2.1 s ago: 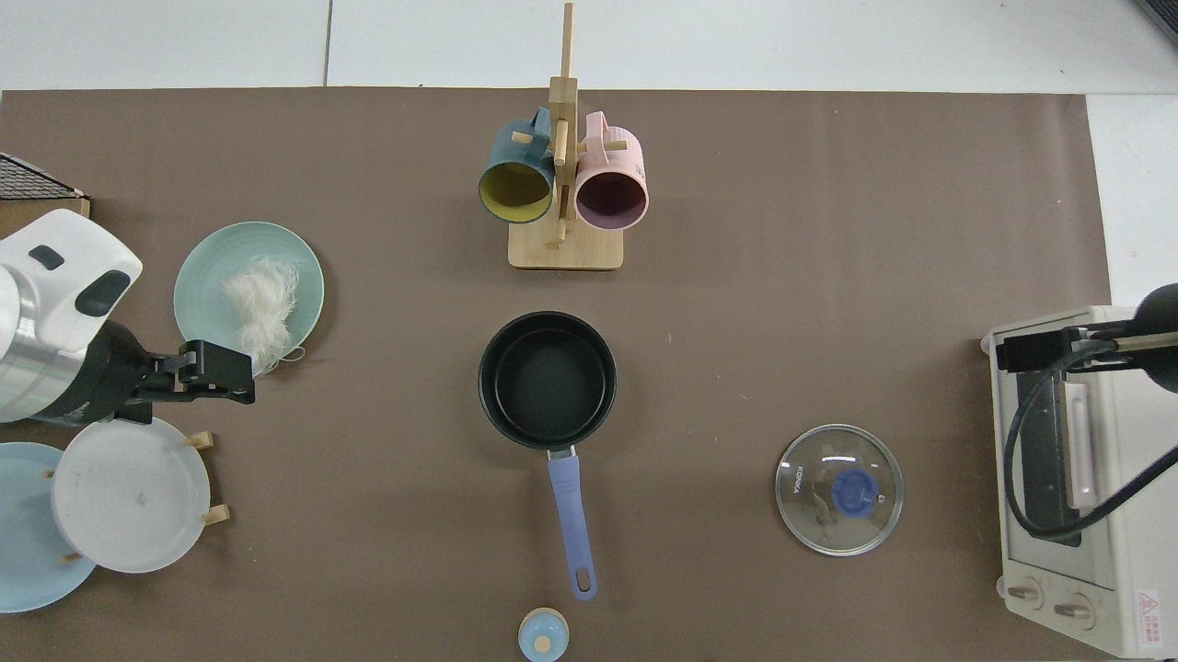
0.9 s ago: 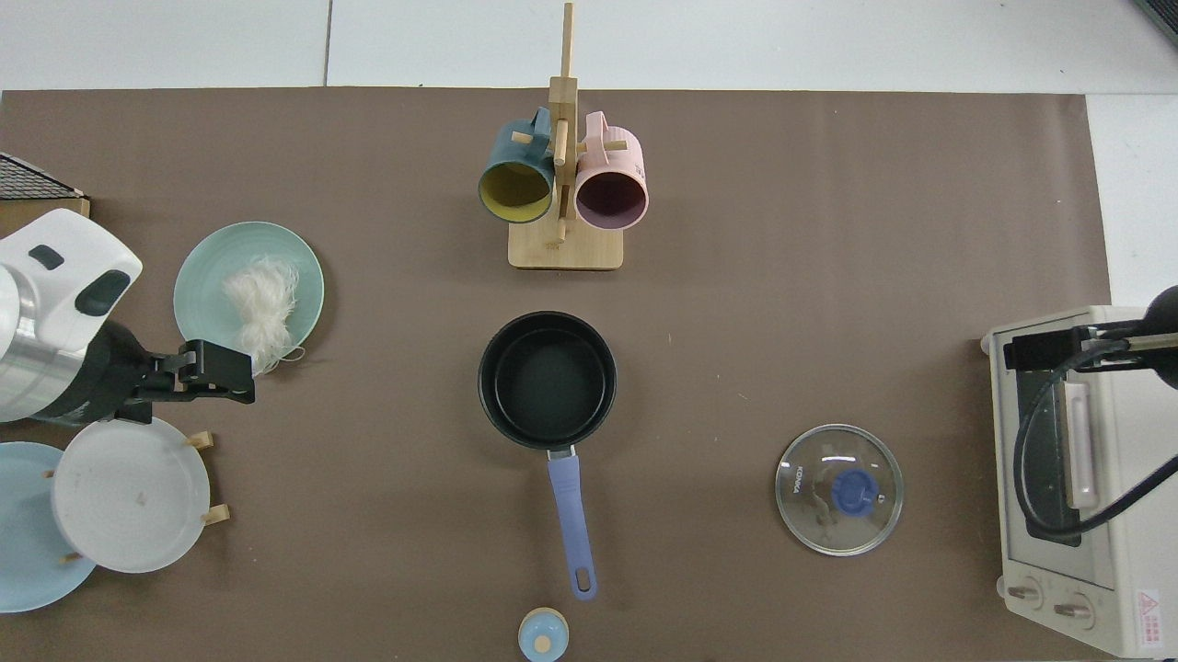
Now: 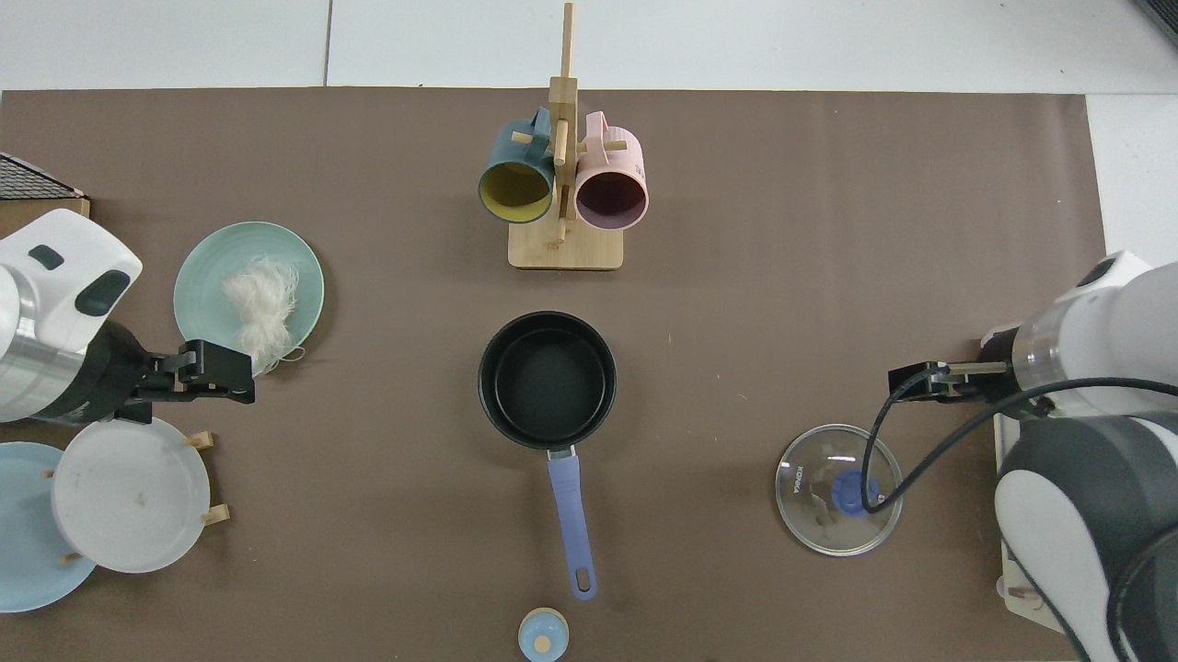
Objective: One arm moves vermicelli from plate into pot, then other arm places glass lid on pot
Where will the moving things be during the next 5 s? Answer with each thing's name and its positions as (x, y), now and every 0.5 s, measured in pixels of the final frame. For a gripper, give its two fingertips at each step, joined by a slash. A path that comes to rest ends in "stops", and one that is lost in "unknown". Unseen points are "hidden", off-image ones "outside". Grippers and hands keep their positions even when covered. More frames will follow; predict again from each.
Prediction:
white vermicelli bundle: (263, 313) (263, 313) (263, 313) (263, 313) (263, 313) (263, 313) (263, 314) (270, 295) (474, 354) (546, 395) (571, 416)
glass lid with blue knob: (839, 489) (839, 489) (839, 489) (839, 489) (839, 489) (839, 489) (837, 487) (843, 462) (854, 425) (869, 392) (869, 392)
robot's left gripper: (247, 392)/(152, 412) (247, 392)/(152, 412) (247, 392)/(152, 412) (164, 299)/(78, 327) (266, 272)/(198, 278) (297, 303)/(233, 300) (287, 310)/(246, 308) (276, 285)/(251, 288) (478, 334)/(449, 339) (551, 367)/(523, 369) (583, 394)/(558, 396)
robot's right gripper: (988, 393)/(903, 392) (923, 421)/(848, 416) (894, 459)/(826, 452) (885, 494)/(819, 487) (875, 503)/(809, 496) (872, 501)/(815, 494) (864, 493)/(823, 488) (864, 469)/(832, 466) (877, 431)/(843, 427) (897, 396)/(862, 394) (897, 396)/(862, 393)

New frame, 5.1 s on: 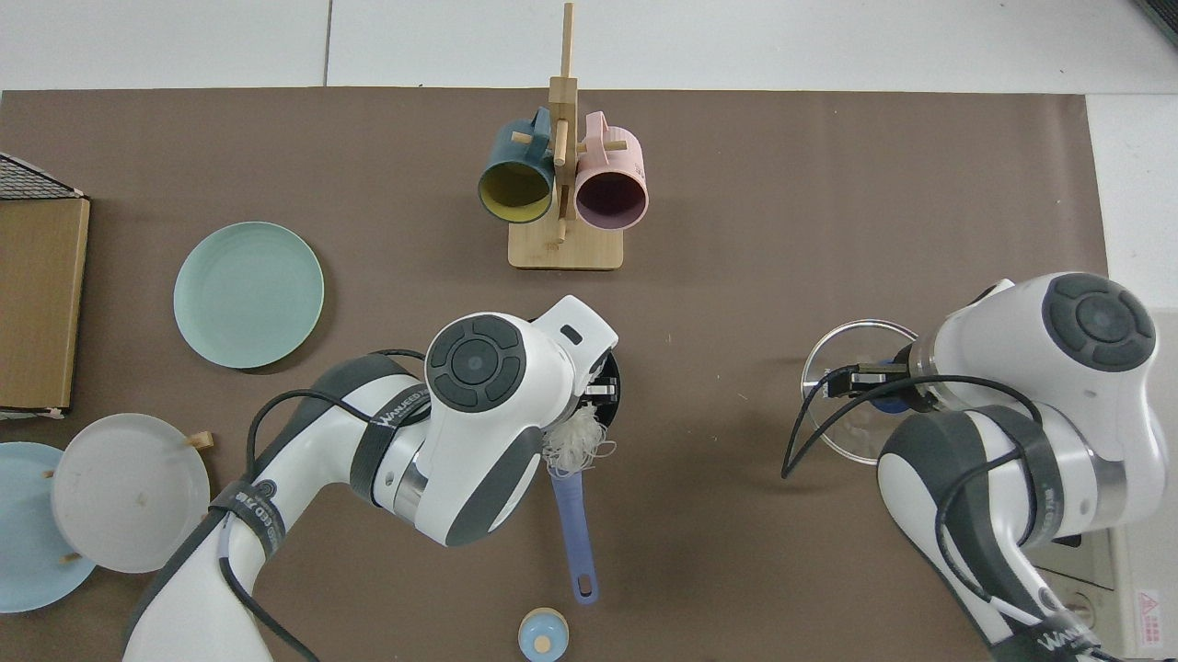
white vermicelli bundle: (576, 421) (574, 417) (562, 398) (558, 393) (558, 393) (558, 393) (558, 393) (558, 393) hidden hidden hidden
glass lid with blue knob: (869, 392) (869, 392) (867, 392) (843, 393) (775, 400) (690, 408) (613, 402) (577, 386) (560, 379) (548, 377) (543, 376)
robot's left gripper: (585, 399)/(560, 400) (583, 399)/(561, 401) (591, 372)/(525, 379) (551, 315)/(472, 329) (440, 303)/(348, 323) (365, 317)/(269, 332) (334, 339)/(237, 346) (300, 334)/(203, 347) (245, 328)/(148, 334) (241, 319)/(141, 339) (240, 321)/(140, 343)
robot's right gripper: (897, 396)/(862, 393) (897, 395)/(862, 393) (897, 395)/(862, 392) (874, 397)/(839, 395) (808, 403)/(772, 398) (719, 412)/(685, 402) (640, 410)/(607, 396) (603, 380)/(572, 364) (571, 390)/(541, 373) (568, 389)/(538, 372) (561, 384)/(532, 367)

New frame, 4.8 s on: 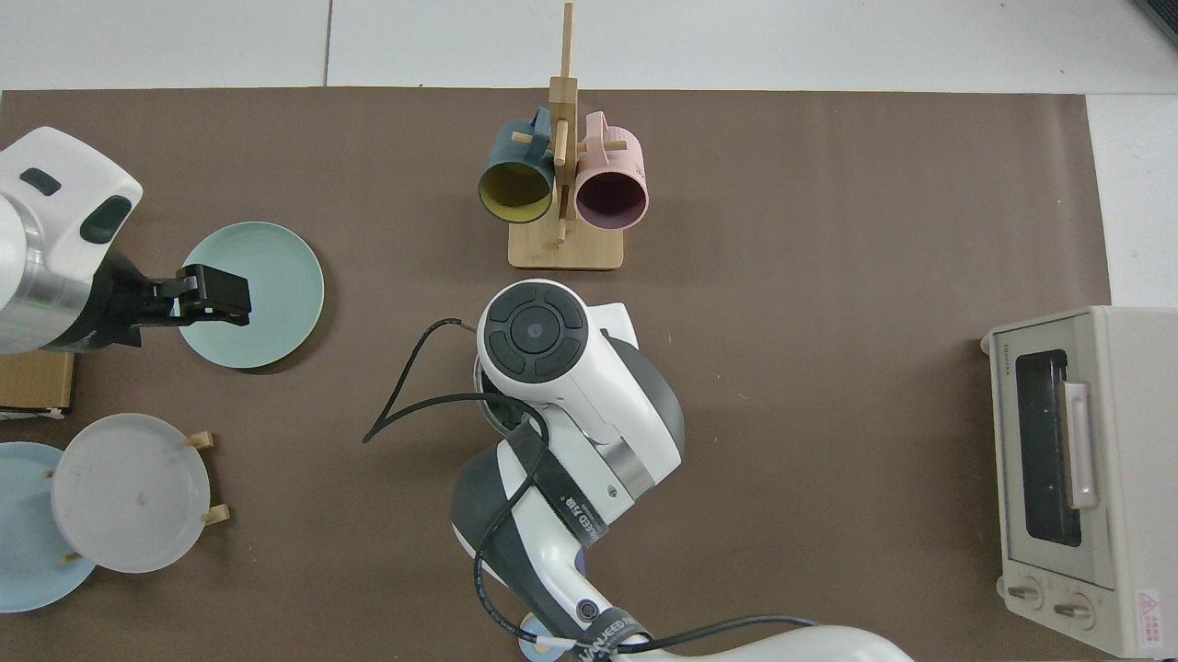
robot's right gripper: (564, 383)/(535, 366) (561, 380)/(532, 363) (558, 380)/(530, 363) (560, 380)/(532, 362) (565, 385)/(536, 368) (568, 388)/(536, 370) (590, 402)/(529, 365) (598, 385)/(534, 345) (692, 321)/(618, 289) (830, 278)/(752, 264) (943, 259)/(865, 260)

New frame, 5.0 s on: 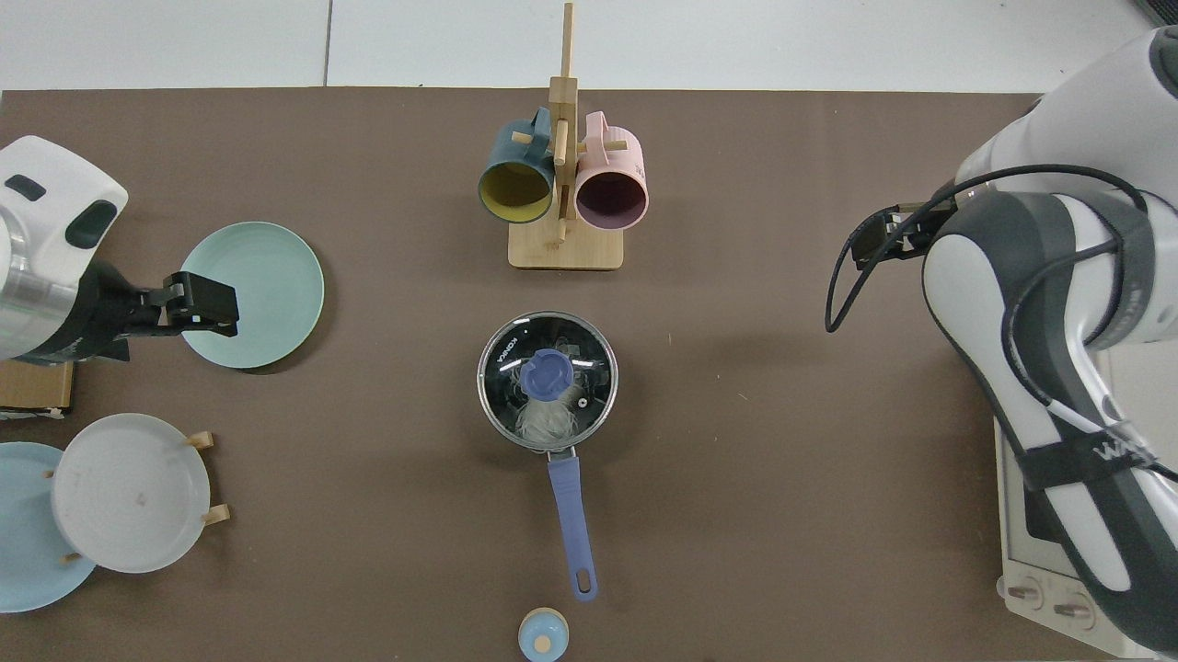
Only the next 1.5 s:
robot's right gripper: (948, 258)/(869, 261) (1005, 264)/(919, 267) (1031, 290)/(939, 293) (1038, 293)/(946, 295)

